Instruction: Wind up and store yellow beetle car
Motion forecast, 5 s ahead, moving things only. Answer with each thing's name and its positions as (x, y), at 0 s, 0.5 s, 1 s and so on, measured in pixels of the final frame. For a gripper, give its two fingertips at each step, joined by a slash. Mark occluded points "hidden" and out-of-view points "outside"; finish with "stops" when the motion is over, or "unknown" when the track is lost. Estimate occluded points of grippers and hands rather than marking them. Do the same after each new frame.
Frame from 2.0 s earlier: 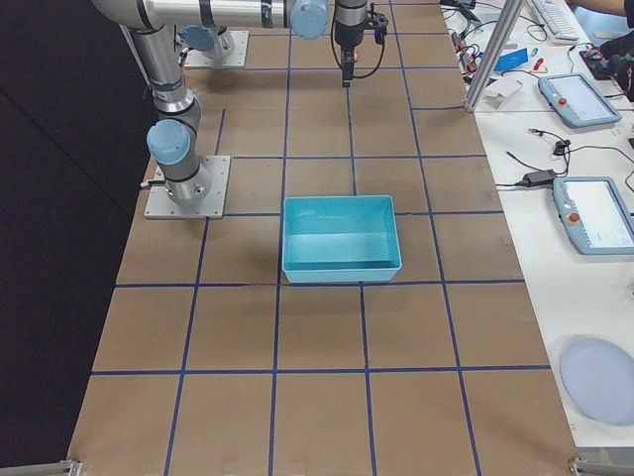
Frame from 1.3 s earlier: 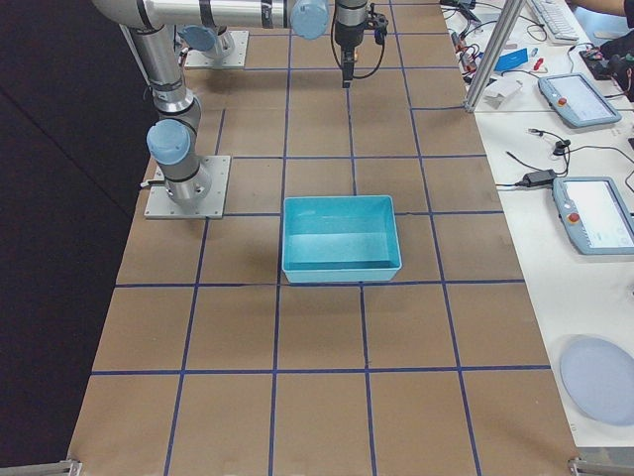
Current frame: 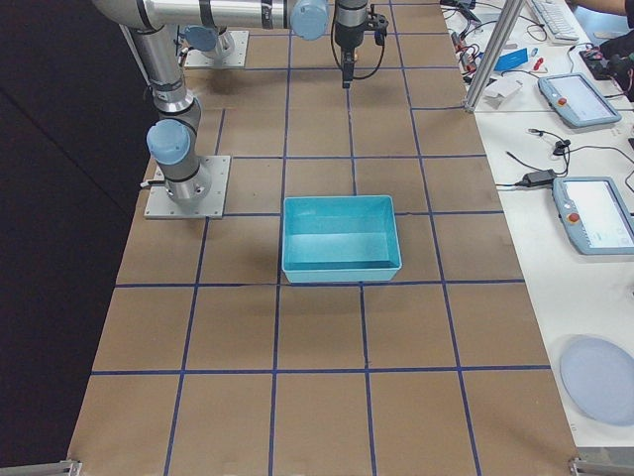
robot's left gripper: (355, 19)/(342, 28) (358, 24)/(340, 30) (361, 28)/(341, 30) (365, 38)/(345, 39) (362, 42)/(343, 43) (360, 44)/(345, 45) (359, 45)/(350, 46) (359, 53)/(349, 54) (358, 57)/(348, 58) stops

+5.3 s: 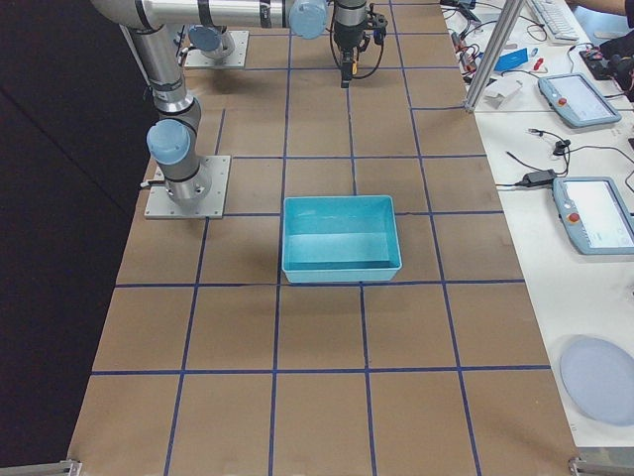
robot's left gripper: (356, 58)/(346, 58) (357, 55)/(347, 55) (356, 53)/(346, 53) (355, 50)/(345, 50) (354, 47)/(344, 47) (353, 43)/(343, 44) (353, 43)/(343, 43) (353, 41)/(343, 42) (354, 39)/(342, 40) (358, 36)/(339, 37) (363, 26)/(344, 30)

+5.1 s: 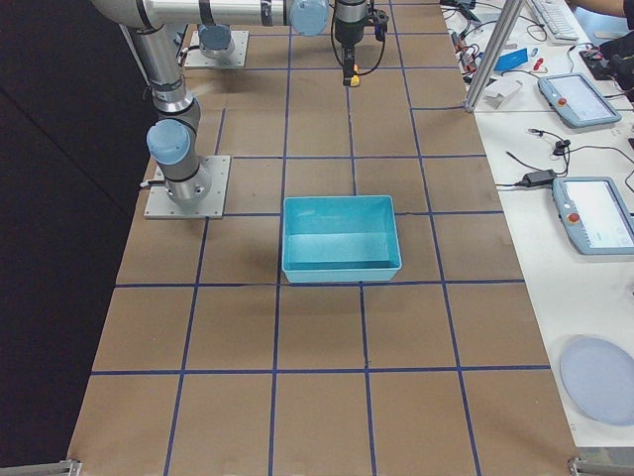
yellow beetle toy car: (354, 75) (358, 110) (363, 146) (370, 186) (370, 188) stops
robot's left gripper: (364, 24)/(345, 29) (369, 7)/(350, 16) outside/(346, 1) outside outside outside outside stops
robot's right gripper: (346, 64)/(347, 84) (346, 64)/(347, 84) (347, 61)/(348, 81) (349, 74)/(350, 93) (343, 85)/(348, 104) (339, 93)/(356, 110) (347, 122)/(370, 136) (347, 163)/(374, 168) (353, 188)/(379, 186) (359, 191)/(385, 189) (361, 189)/(387, 188)

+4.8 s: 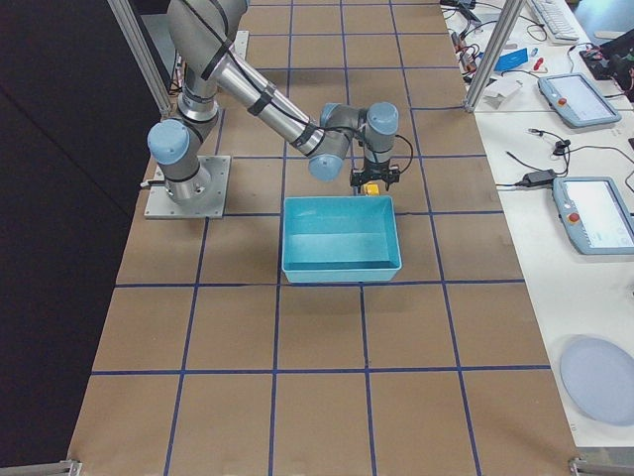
yellow beetle toy car: (371, 193) (372, 193) (372, 193) (374, 184) (377, 170) (364, 189) (350, 209) (337, 228) (335, 234) (336, 241) (340, 247)
robot's right gripper: (361, 188)/(387, 187) (359, 192)/(384, 191) (361, 193)/(379, 193) (369, 178)/(382, 178) (374, 161)/(387, 166) (368, 171)/(381, 178) (355, 204)/(362, 216) (341, 224)/(342, 237) (340, 231)/(339, 244) (340, 232)/(339, 245) (349, 227)/(348, 250)

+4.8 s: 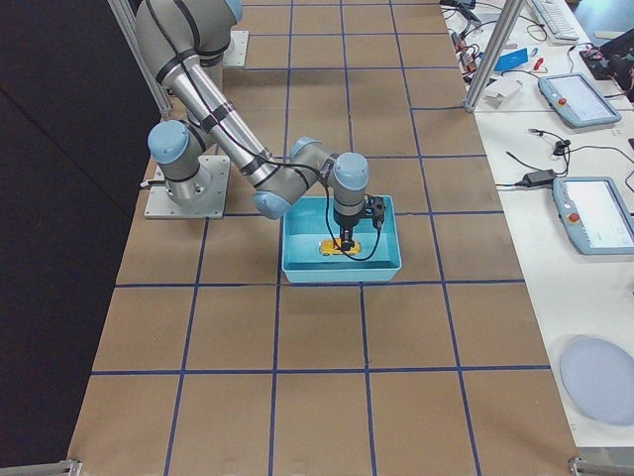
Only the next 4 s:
robot's right gripper: (345, 232)/(344, 246) (355, 222)/(354, 247) (376, 189)/(375, 213) (390, 125)/(388, 147) (384, 48)/(382, 68) (368, 20)/(366, 41) (357, 28)/(355, 49) (350, 30)/(350, 51) (348, 33)/(348, 54)

